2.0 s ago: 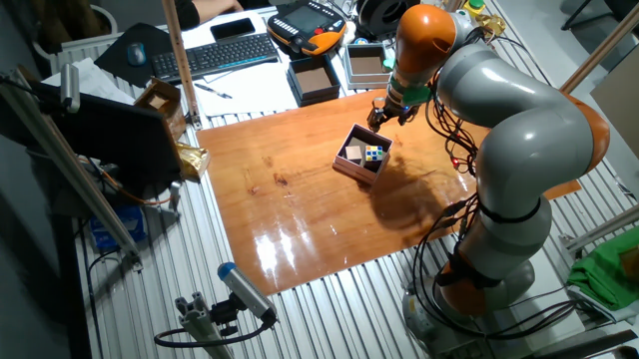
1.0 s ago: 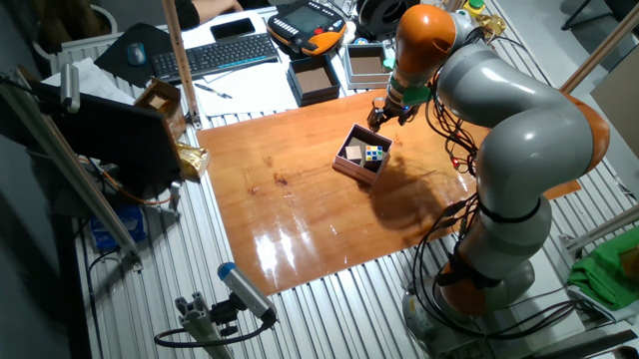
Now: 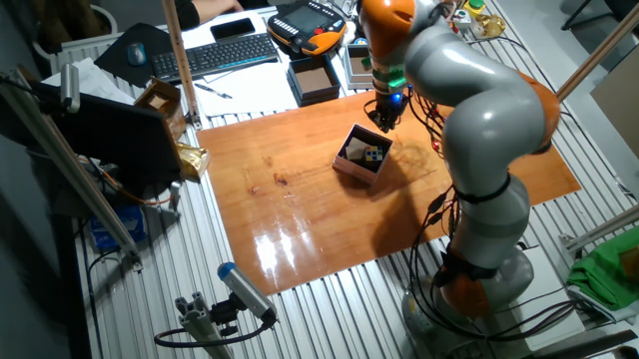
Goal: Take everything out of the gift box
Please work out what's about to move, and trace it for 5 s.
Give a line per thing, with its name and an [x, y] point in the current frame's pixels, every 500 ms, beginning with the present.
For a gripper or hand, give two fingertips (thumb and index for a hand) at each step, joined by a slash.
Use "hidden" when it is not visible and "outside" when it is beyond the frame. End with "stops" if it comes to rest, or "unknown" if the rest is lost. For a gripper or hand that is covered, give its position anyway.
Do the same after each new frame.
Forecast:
gripper: [383, 130]/[388, 127] [386, 129]/[386, 129] [386, 129]/[386, 129] [386, 129]/[386, 129] [385, 129]/[385, 129] [385, 129]/[385, 129] [378, 131]/[383, 129] [368, 136]/[384, 133] [363, 143]/[381, 139] [363, 146]/[381, 143] [362, 148]/[381, 145]

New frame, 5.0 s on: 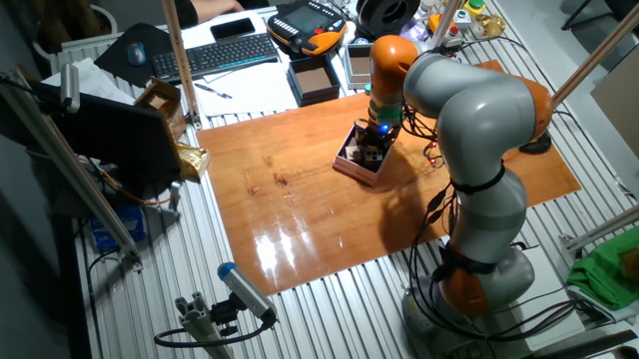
gripper: [362, 148]/[381, 145] [362, 148]/[383, 145] [360, 150]/[381, 148] [361, 152]/[381, 150] [363, 153]/[379, 151] [365, 143]/[380, 141] [374, 131]/[385, 130] [365, 138]/[380, 136] [360, 141]/[381, 140] [359, 144]/[380, 143] [359, 146]/[380, 145]

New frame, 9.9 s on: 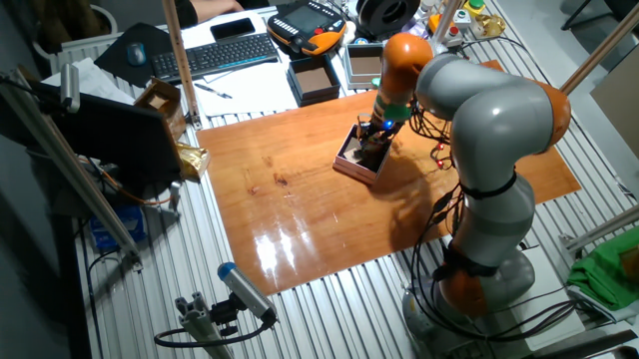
Rubik's cube: [374, 140] [382, 133] [390, 131] [395, 136] stops
gripper: [364, 141]/[380, 139] [374, 131]/[391, 128] [382, 126]/[397, 122] [381, 126]/[400, 121] [373, 127]/[395, 124] [360, 136]/[383, 133] [346, 146]/[368, 141] [335, 152]/[357, 146] [338, 151]/[360, 144] [342, 153]/[364, 147] [341, 156]/[362, 150]

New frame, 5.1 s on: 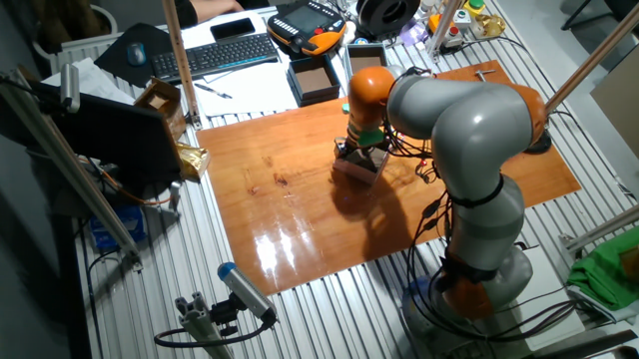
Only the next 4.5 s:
wooden block: [353, 157] [354, 157] [364, 146] [383, 132] [395, 130] stops
human hand: outside outside outside outside outside outside outside outside [248, 3]/[253, 6] [249, 25]/[253, 35]
gripper: [341, 157]/[362, 151] [346, 157]/[359, 152] [359, 142]/[372, 137] [374, 128]/[387, 122] [387, 125]/[399, 118] [393, 127]/[405, 121] [388, 128]/[402, 122] [380, 123]/[402, 115] [378, 126]/[390, 123] [372, 135]/[374, 135]

